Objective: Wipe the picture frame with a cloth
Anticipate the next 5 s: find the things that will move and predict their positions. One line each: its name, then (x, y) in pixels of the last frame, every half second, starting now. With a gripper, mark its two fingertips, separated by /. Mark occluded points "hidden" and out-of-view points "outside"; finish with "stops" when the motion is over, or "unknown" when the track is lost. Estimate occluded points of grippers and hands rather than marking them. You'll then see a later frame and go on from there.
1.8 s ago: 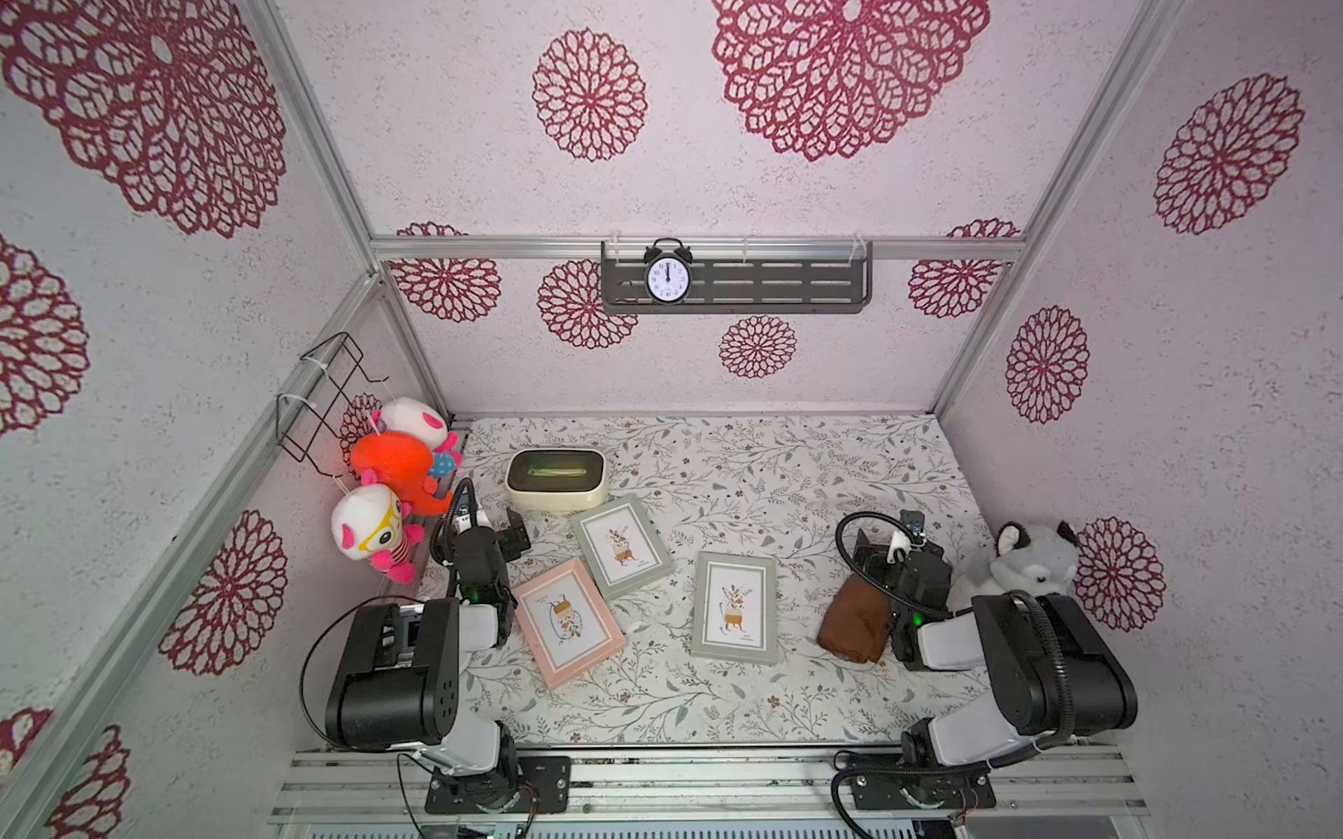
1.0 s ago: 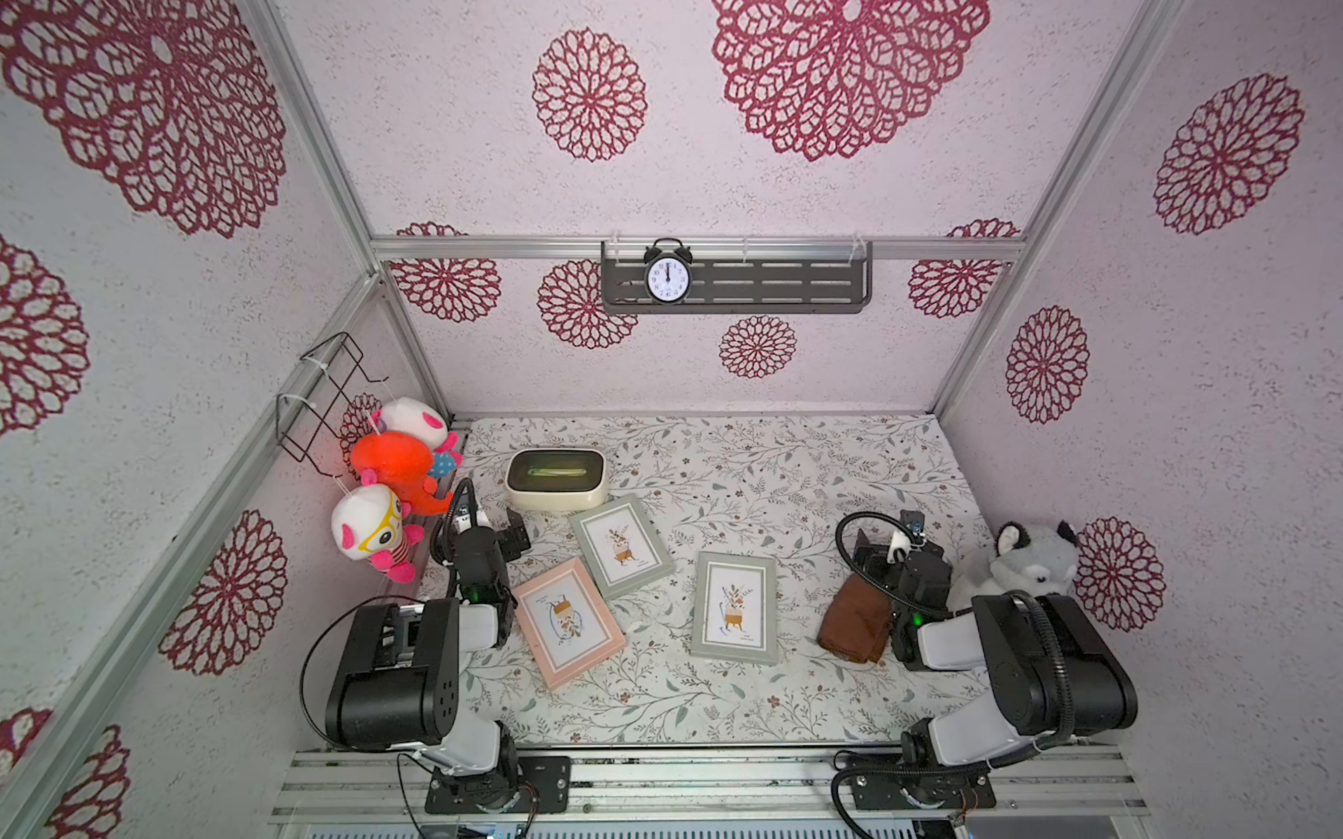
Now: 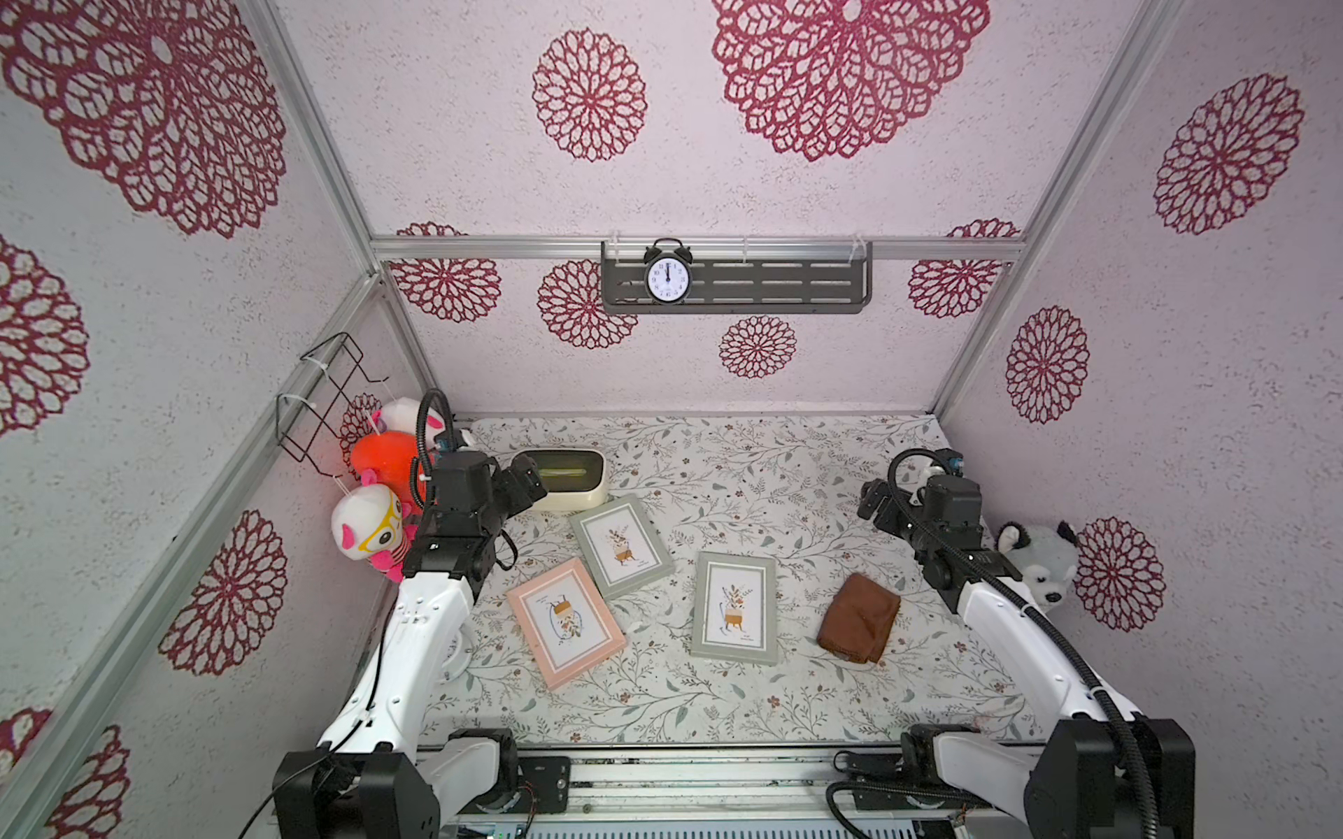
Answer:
grey-green picture frame: (734, 608) (734, 608) (734, 608) (734, 608) (728, 587) (720, 558) stops
brown cloth: (858, 619) (858, 619) (858, 619) (858, 619) (858, 619) (858, 619) (858, 619) (858, 619) (831, 593) (804, 573) (777, 574)
sage picture frame: (621, 545) (621, 545) (621, 545) (621, 545) (621, 545) (618, 548) (601, 559) (583, 571) stops
pink picture frame: (567, 621) (567, 621) (567, 621) (567, 621) (567, 621) (563, 623) (544, 635) (525, 646) stops
robot's left gripper: (482, 486)/(530, 460) (603, 552)/(648, 533) (663, 577)/(690, 566) (685, 578)/(700, 573) (692, 553)/(704, 549) (666, 531)/(690, 524) (633, 563)/(672, 551) (640, 540)/(684, 526) (642, 540)/(685, 526) (661, 544)/(686, 533) (669, 549)/(688, 540)
robot's right gripper: (865, 486)/(915, 507) (782, 555)/(822, 574) (768, 575)/(796, 590) (761, 578)/(779, 589) (750, 549)/(764, 557) (739, 522)/(762, 533) (809, 542)/(847, 561) (840, 606)/(875, 623) (848, 601)/(850, 602) (793, 561)/(795, 561) (765, 565)/(767, 565)

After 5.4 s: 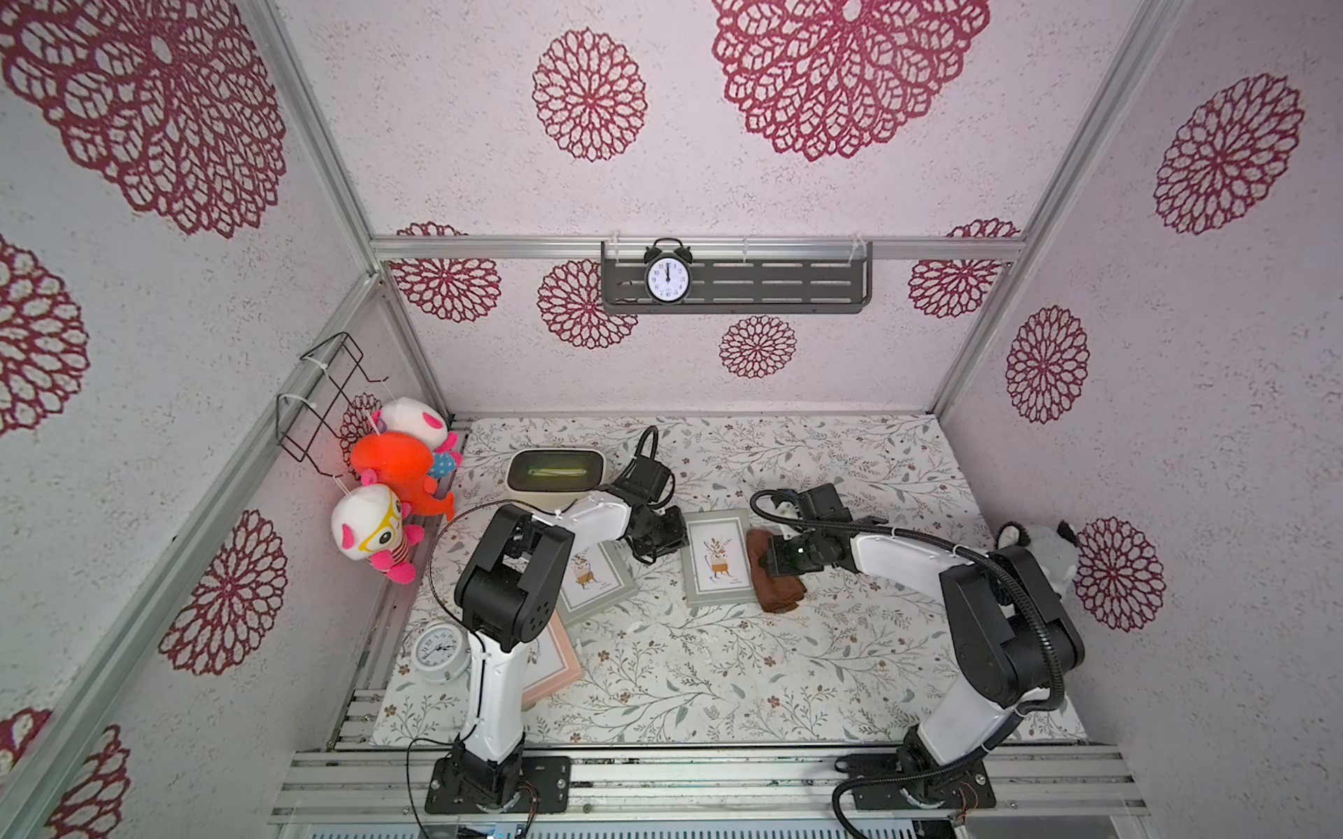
brown cloth: (772, 573) (768, 571) (768, 573) (766, 566) (762, 543) (758, 520) (764, 543) (753, 516) (722, 520) (732, 509) (739, 507)
robot's right gripper: (761, 563)/(763, 563) (755, 563)/(761, 563) (746, 522)/(750, 522) (753, 557)/(757, 556) (753, 553)/(757, 553) (746, 516)/(749, 516) (753, 542)/(757, 542) (742, 509)/(746, 510) (711, 511)/(715, 511) stops

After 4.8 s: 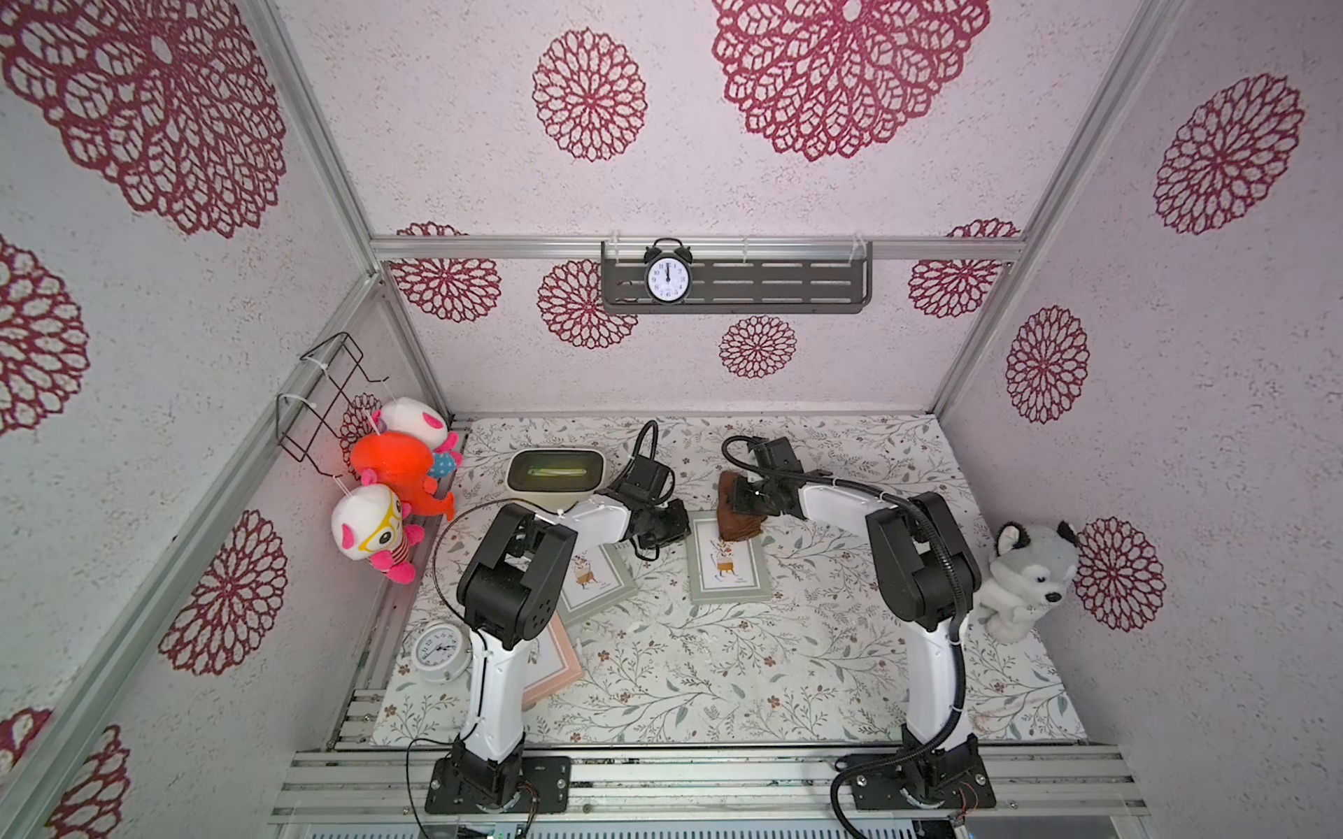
brown cloth: (739, 508) (739, 505) (745, 505) (762, 510) (787, 562) (780, 559) (773, 555) (751, 562) (736, 571) (744, 572) (753, 574)
robot's right gripper: (728, 502)/(731, 502) (729, 501)/(732, 501) (735, 502)/(738, 503) (752, 503)/(755, 503) (774, 554)/(778, 555) (753, 516)/(756, 518) (796, 510)/(799, 511) (735, 565)/(738, 565) (716, 566)/(720, 565) stops

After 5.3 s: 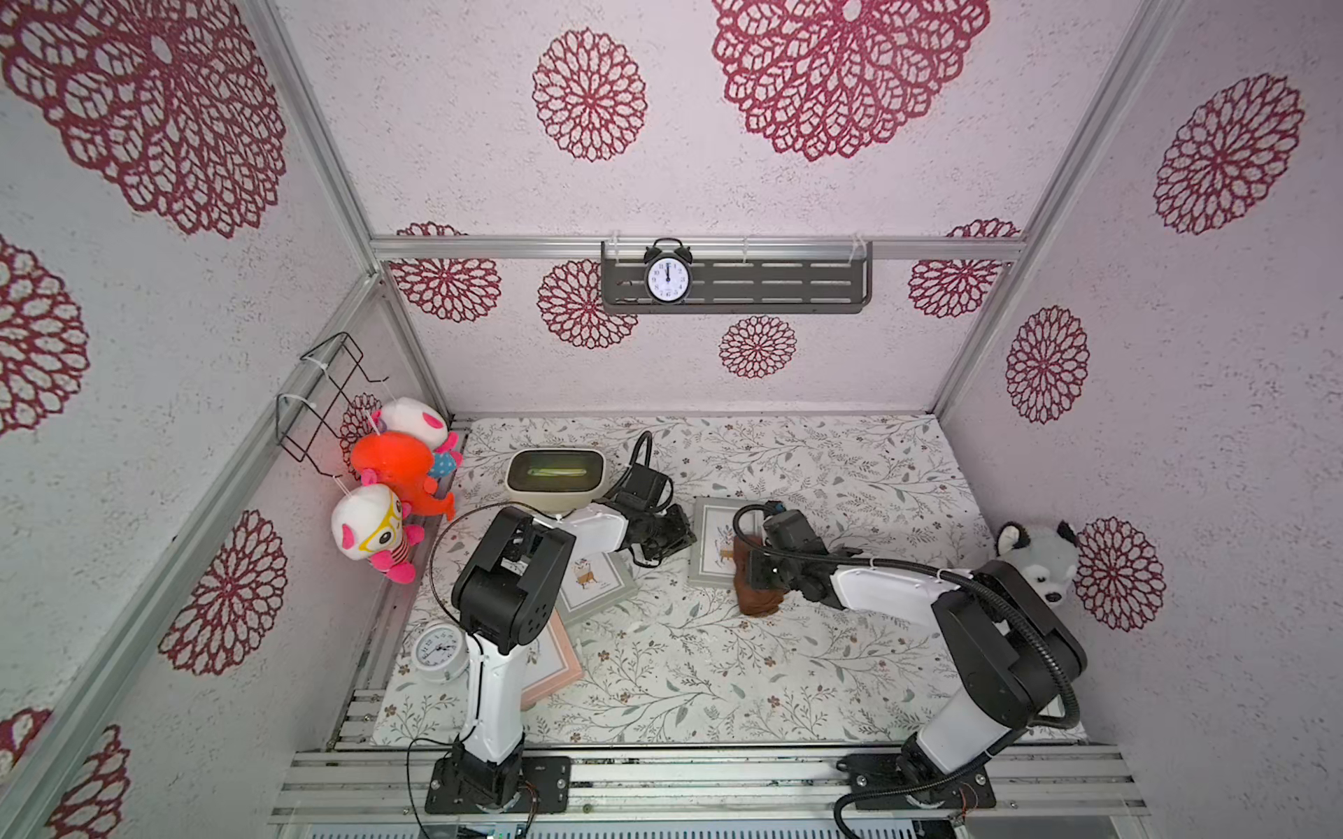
brown cloth: (758, 575) (764, 576) (770, 578) (768, 555) (754, 513) (726, 481) (712, 475) (692, 485) (665, 511) (659, 541) (669, 526)
robot's left gripper: (689, 545)/(693, 542) (692, 543)/(696, 540) (693, 542)/(697, 539) (691, 538)/(698, 534) (665, 489)/(690, 473) (695, 469)/(719, 443) (705, 466)/(725, 441) (702, 458)/(702, 457) (664, 484)/(666, 483) (667, 520)/(670, 519) (686, 510)/(689, 509)
robot's right gripper: (745, 569)/(749, 569) (734, 568)/(738, 568) (723, 569)/(727, 569) (797, 559)/(800, 559) (748, 498)/(750, 499) (727, 466)/(728, 468) (703, 464)/(704, 465) (699, 469)/(701, 471) (753, 483)/(774, 493) (771, 531)/(790, 541) (762, 533)/(773, 538)

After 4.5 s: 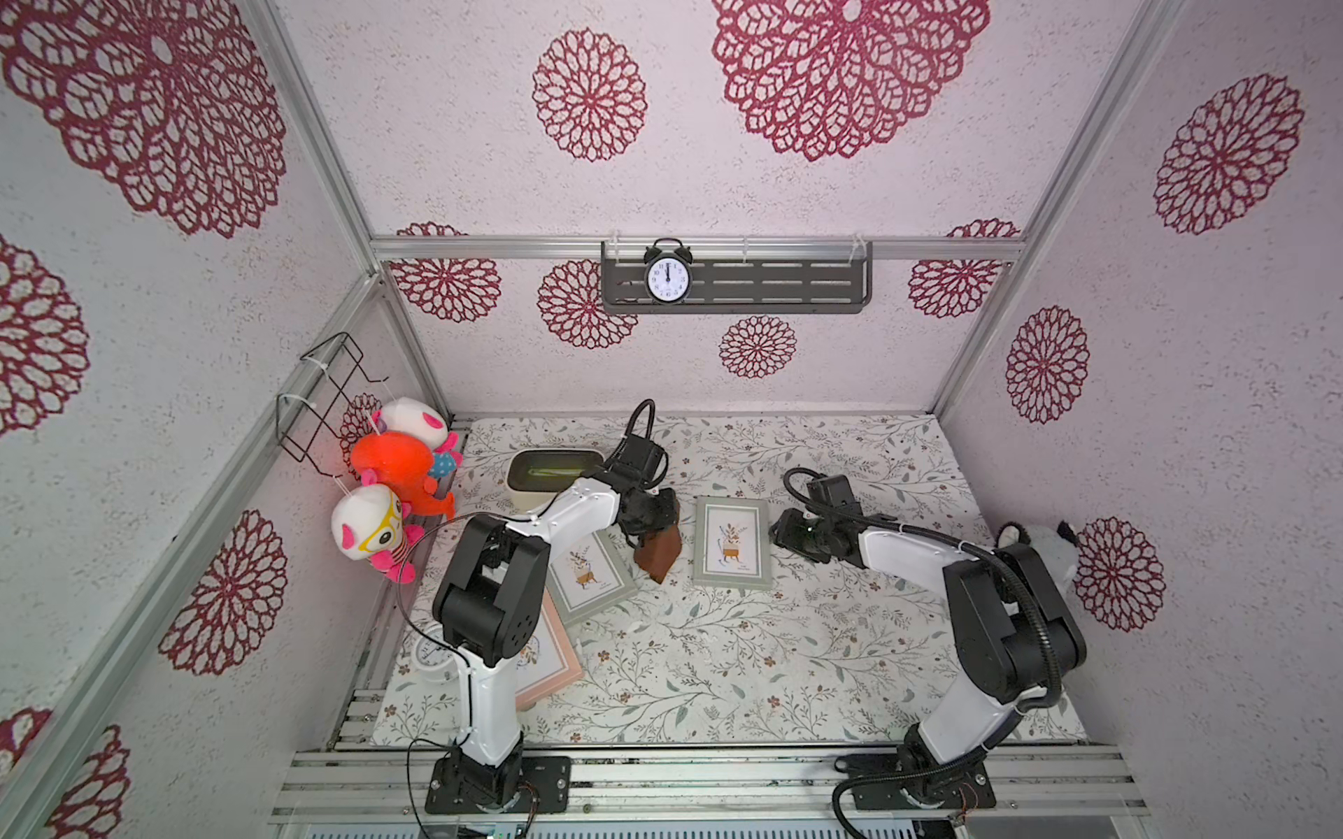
brown cloth: (659, 541) (669, 526) (680, 529) (678, 539) (682, 539) (672, 532) (667, 526) (676, 539) (678, 579) stops
robot's left gripper: (667, 520)/(670, 519) (686, 510)/(689, 509) (699, 508)/(702, 508) (696, 521)/(699, 521) (699, 520)/(702, 521) (684, 560)/(687, 560) (684, 505)/(687, 506) (695, 522)/(697, 523) (696, 560)/(699, 561) (694, 548)/(697, 549) (694, 503)/(697, 504)
robot's right gripper: (771, 531)/(790, 541) (762, 533)/(773, 538) (763, 533)/(773, 538) (763, 531)/(770, 535) (763, 527)/(769, 530) stops

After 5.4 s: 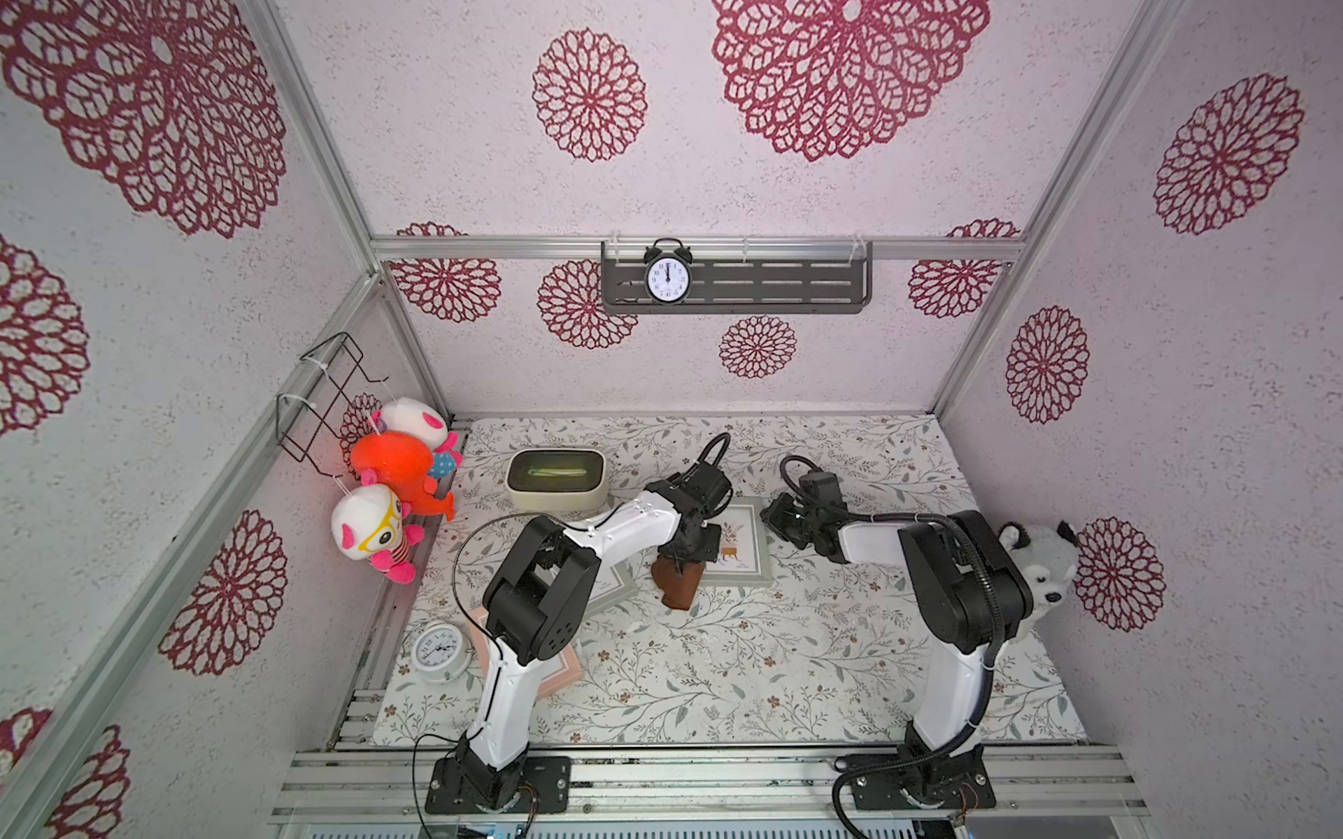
brown cloth: (678, 575) (678, 575) (678, 569) (678, 542) (674, 522) (691, 496) (717, 489) (726, 493) (755, 503) (763, 521) (764, 539)
robot's left gripper: (697, 553)/(700, 553) (693, 504)/(696, 505) (698, 543)/(701, 544) (696, 544)/(699, 544) (689, 495)/(692, 495) (700, 461)/(703, 460) (729, 458)/(732, 458) (737, 466)/(739, 466) (714, 481)/(741, 479) (668, 501)/(704, 495) (680, 530)/(698, 524)
robot's right gripper: (761, 518)/(765, 521) (761, 518)/(765, 520) (761, 518)/(765, 520) (761, 517)/(764, 520) (759, 516)/(764, 520) (763, 476)/(783, 490) (754, 461)/(765, 474) (737, 447)/(743, 458) (753, 462)/(754, 463) (821, 493)/(824, 494) (748, 514)/(751, 514)

